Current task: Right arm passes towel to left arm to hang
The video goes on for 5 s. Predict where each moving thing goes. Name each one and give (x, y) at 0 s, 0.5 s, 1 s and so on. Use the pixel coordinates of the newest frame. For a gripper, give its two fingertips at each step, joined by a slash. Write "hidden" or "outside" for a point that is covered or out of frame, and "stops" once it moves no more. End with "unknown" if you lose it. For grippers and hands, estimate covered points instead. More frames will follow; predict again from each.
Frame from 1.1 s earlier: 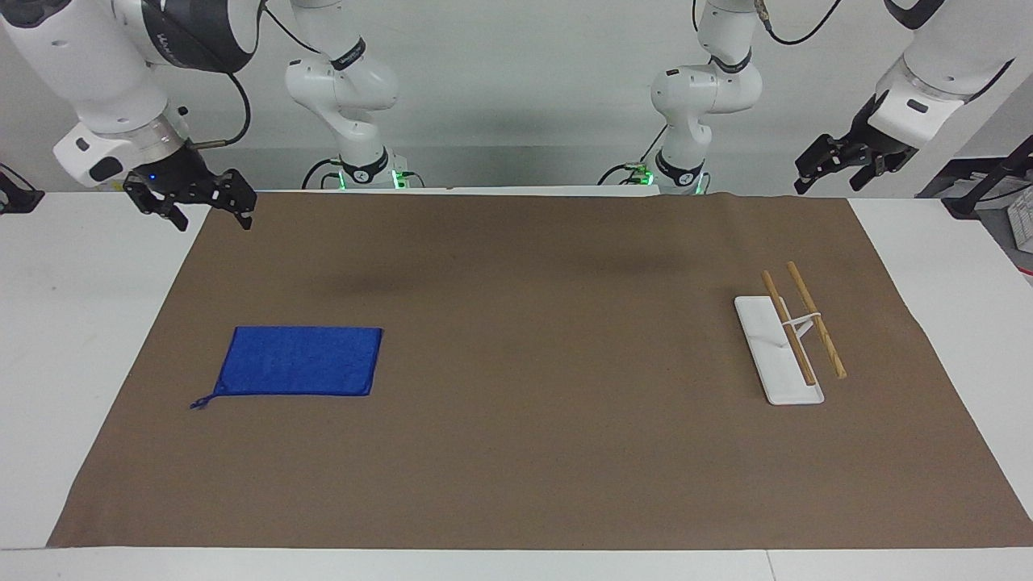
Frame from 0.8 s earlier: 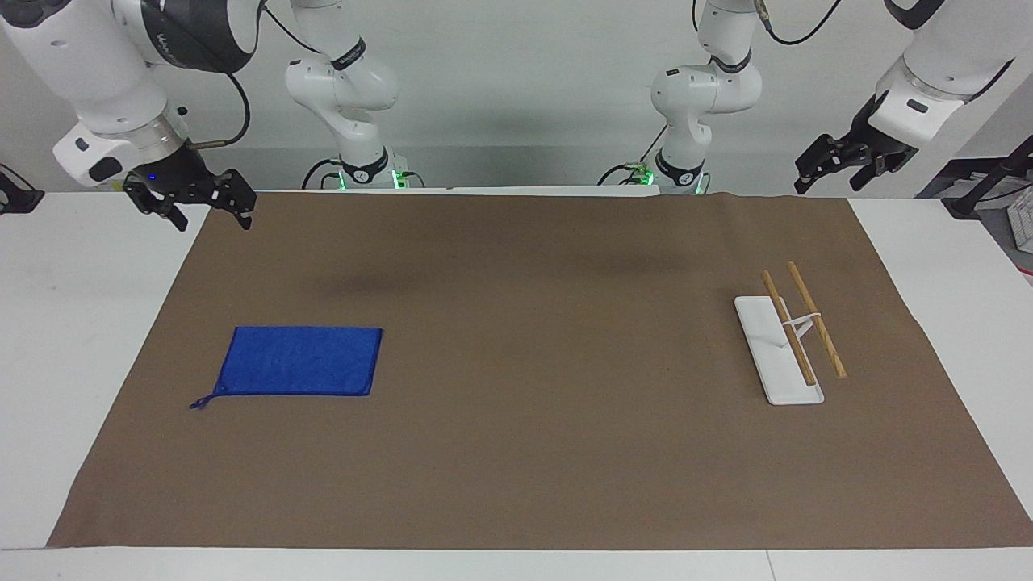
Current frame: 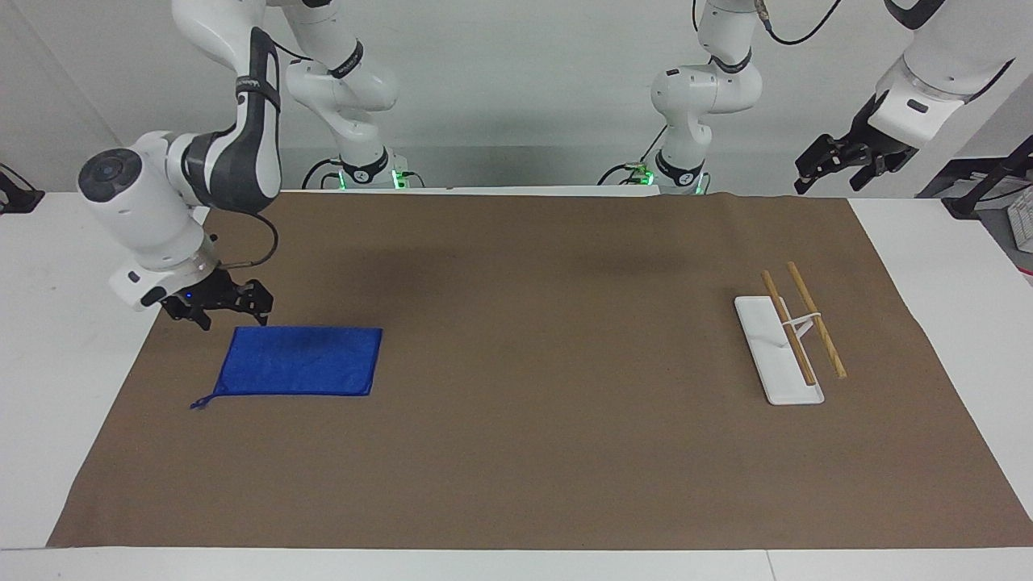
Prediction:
blue towel: (300, 360) (300, 360) (300, 360) (300, 361) (312, 353) (376, 312) (518, 275) (602, 248) (626, 234) stops
robot's left gripper: (803, 189)/(854, 185) (803, 189)/(854, 185) (803, 189)/(854, 185) (803, 189)/(854, 185) (803, 189)/(854, 185) (803, 189)/(854, 185) (802, 187)/(852, 182) (762, 227)/(779, 194) (714, 250)/(703, 210) (678, 250)/(663, 212) (666, 256)/(653, 234)
robot's right gripper: (211, 329)/(263, 325) (250, 362)/(297, 357) (256, 367)/(301, 360) (272, 367)/(287, 365) (284, 350)/(287, 350) (370, 294)/(373, 295) (517, 254)/(520, 256) (597, 230)/(599, 232) (615, 216)/(616, 218) stops

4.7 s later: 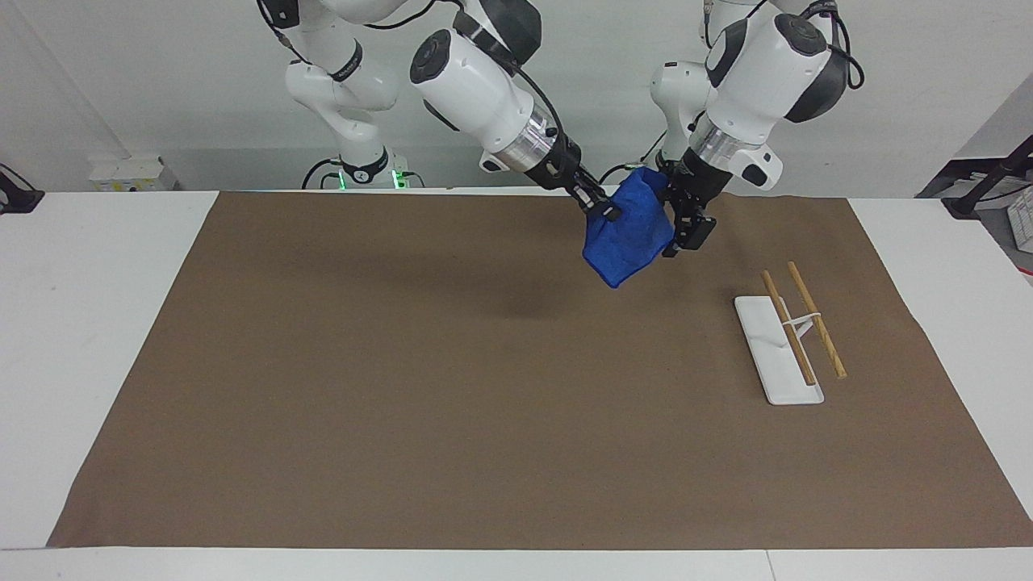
blue towel: (628, 231) (631, 232) (638, 243) (676, 283) (748, 298) (795, 302) (823, 306) (826, 313) (812, 313) (801, 327) (801, 328)
robot's left gripper: (669, 255)/(651, 220) (661, 252)/(657, 245) (660, 250)/(660, 249) (679, 259)/(678, 258) (764, 277)/(764, 277) (823, 284)/(823, 283) (877, 290)/(876, 290) (881, 297)/(881, 297) (854, 293)/(853, 291) (900, 289)/(886, 267) (887, 274)/(892, 243)
robot's right gripper: (616, 215)/(617, 217) (616, 215)/(617, 217) (614, 212)/(619, 220) (574, 216)/(607, 234) (419, 269)/(470, 273) (246, 262)/(302, 259) (187, 242)/(246, 239) stops

